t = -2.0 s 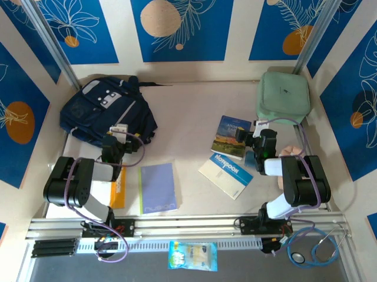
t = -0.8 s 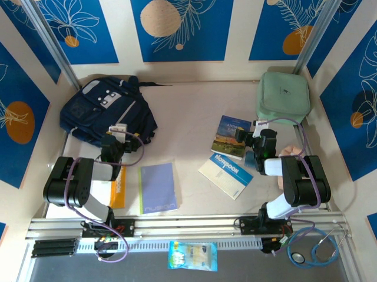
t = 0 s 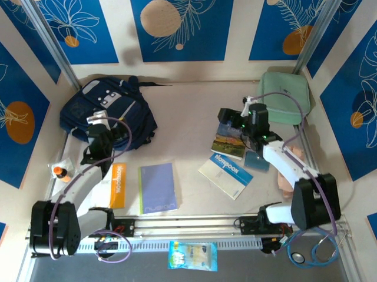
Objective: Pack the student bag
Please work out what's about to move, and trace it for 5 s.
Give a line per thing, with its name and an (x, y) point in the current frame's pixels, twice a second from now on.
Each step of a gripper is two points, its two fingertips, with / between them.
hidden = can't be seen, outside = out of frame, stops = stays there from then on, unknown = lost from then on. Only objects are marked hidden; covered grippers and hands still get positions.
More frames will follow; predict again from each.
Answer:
navy blue backpack: (108, 112) (108, 112) (108, 112) (110, 113) (142, 119) (161, 122) (173, 122) (173, 122) (169, 120) (162, 119) (159, 118)
robot's left gripper: (98, 126)/(119, 120) (105, 139)/(124, 132) (108, 144)/(126, 135) (108, 146)/(127, 137) (122, 142)/(138, 133) (142, 122)/(157, 115) (136, 116)/(153, 110) (144, 135)/(162, 130) (145, 136)/(162, 130) (130, 130)/(148, 124) (150, 147)/(166, 143)
robot's right gripper: (222, 112)/(240, 115) (165, 117)/(179, 122) (145, 124)/(155, 129) (150, 130)/(152, 131) (187, 129)/(189, 131) (190, 137)/(193, 139) (167, 150)/(178, 155) (205, 135)/(218, 141) (182, 138)/(193, 142) (169, 134)/(180, 138) (190, 123)/(197, 129)

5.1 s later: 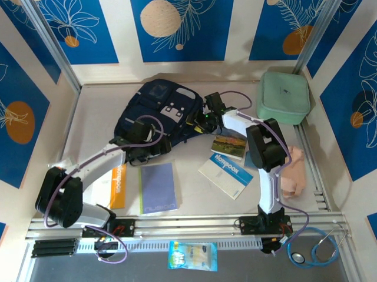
navy blue backpack: (159, 118) (158, 118) (172, 113) (174, 112) (172, 112) stops
robot's left gripper: (152, 152)/(167, 148) (149, 154)/(161, 150) (143, 129)/(157, 126) (158, 140)/(171, 140) (168, 127)/(179, 129) (170, 123)/(176, 124) (171, 123)/(174, 124) (163, 128)/(163, 128) (145, 132)/(145, 132) (154, 138)/(154, 138) (176, 145)/(176, 145)
robot's right gripper: (188, 123)/(195, 128) (190, 127)/(190, 128) (191, 122)/(191, 122) (183, 115)/(183, 115) (182, 114)/(182, 114) (181, 112)/(182, 113) (181, 112)/(182, 113) (182, 113)/(183, 114) (183, 117)/(184, 117) (189, 107)/(196, 112) (192, 127)/(202, 137)

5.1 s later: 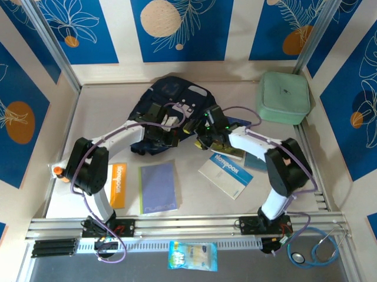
navy blue backpack: (171, 113) (174, 113) (176, 112) (178, 113) (180, 114) (180, 114) (180, 114) (181, 113) (184, 114) (188, 119) (188, 119)
robot's left gripper: (177, 145)/(177, 145) (177, 145)/(178, 145) (154, 144)/(154, 144) (167, 143)/(167, 143) (169, 148)/(169, 148) (169, 147)/(171, 147) (170, 145)/(172, 146) (164, 142)/(164, 142) (160, 142)/(160, 142) (186, 145)/(187, 145) (190, 148)/(190, 148)
robot's right gripper: (187, 130)/(197, 141) (180, 127)/(185, 135) (190, 126)/(191, 127) (202, 115)/(209, 121) (184, 136)/(192, 144) (184, 138)/(189, 143) (183, 138)/(187, 142) (189, 137)/(191, 139) (196, 128)/(201, 132) (208, 134)/(219, 147) (199, 142)/(208, 155)

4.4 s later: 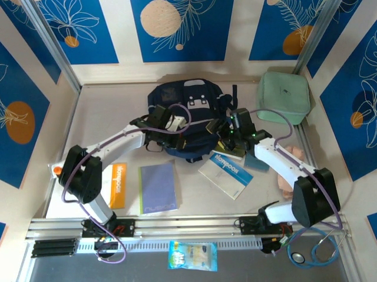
navy blue backpack: (188, 119) (188, 119) (188, 119) (188, 119) (184, 117) (175, 114) (168, 113) (161, 113) (157, 112) stops
purple notebook with green spine: (158, 188) (158, 188) (158, 188) (158, 188) (158, 188) (158, 188) (158, 188) (158, 188) (161, 187) (168, 184) (175, 181)
robot's left gripper: (183, 145)/(183, 145) (190, 148)/(190, 148) (182, 150)/(182, 150) (159, 145)/(159, 145) (149, 131)/(149, 131) (128, 121)/(144, 120) (120, 132)/(142, 129) (119, 131)/(140, 127) (120, 131)/(140, 126) (137, 153)/(154, 149) (155, 178)/(163, 176)
robot's right gripper: (210, 129)/(220, 141) (199, 140)/(209, 154) (204, 147)/(206, 151) (207, 146)/(209, 149) (203, 143)/(206, 146) (178, 136)/(182, 139) (170, 138)/(184, 141) (167, 175)/(182, 167) (171, 179)/(184, 169) (190, 166)/(204, 164) (195, 176)/(202, 176)

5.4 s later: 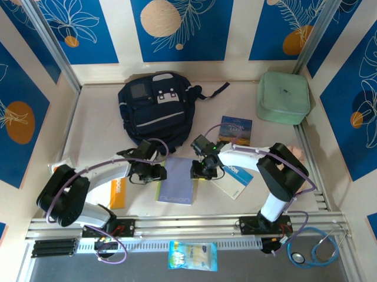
purple notebook with green spine: (176, 180) (177, 180) (180, 182) (181, 178) (181, 171) (184, 139) (189, 108) (186, 104) (186, 108) (198, 117) (213, 119)
robot's left gripper: (158, 179)/(165, 178) (159, 180)/(164, 179) (163, 183)/(166, 182) (171, 178)/(173, 177) (171, 175)/(171, 175) (176, 137)/(176, 137) (182, 109)/(183, 109) (181, 106)/(181, 106) (177, 111)/(177, 111) (152, 128)/(166, 124) (164, 139)/(174, 140)
robot's right gripper: (195, 177)/(200, 178) (197, 178)/(200, 178) (198, 178)/(201, 179) (198, 179)/(201, 179) (196, 177)/(203, 177) (202, 138)/(213, 147) (199, 122)/(203, 134) (192, 116)/(192, 125) (194, 121)/(194, 121) (204, 129)/(205, 129) (219, 128)/(220, 128)

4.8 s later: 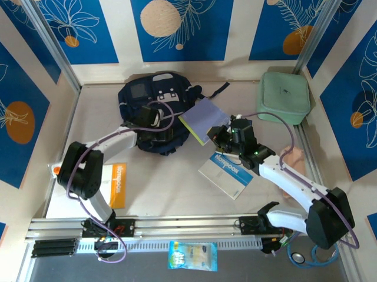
navy blue backpack: (157, 112) (161, 120) (163, 122) (164, 123) (166, 125) (167, 125) (167, 125) (168, 124) (168, 124) (167, 124) (157, 121)
purple notebook with green spine: (205, 120) (225, 117) (228, 119) (231, 120) (230, 122) (214, 122) (199, 122) (189, 122) hidden hidden hidden
robot's left gripper: (158, 134)/(169, 134) (177, 150)/(187, 152) (180, 143)/(192, 151) (175, 140)/(181, 147) (177, 141)/(177, 141) (168, 117)/(168, 117) (168, 110)/(168, 110) (171, 106)/(171, 106) (171, 103)/(171, 103) (168, 102)/(168, 102) (153, 109)/(153, 109)
robot's right gripper: (210, 131)/(210, 132) (227, 129)/(227, 129) (230, 130)/(230, 131) (233, 132)/(233, 133) (235, 133)/(235, 134) (234, 136)/(235, 137) (211, 141)/(212, 141) (187, 124)/(188, 124) (174, 122)/(174, 122) (167, 119)/(175, 128) (188, 134)/(198, 141)

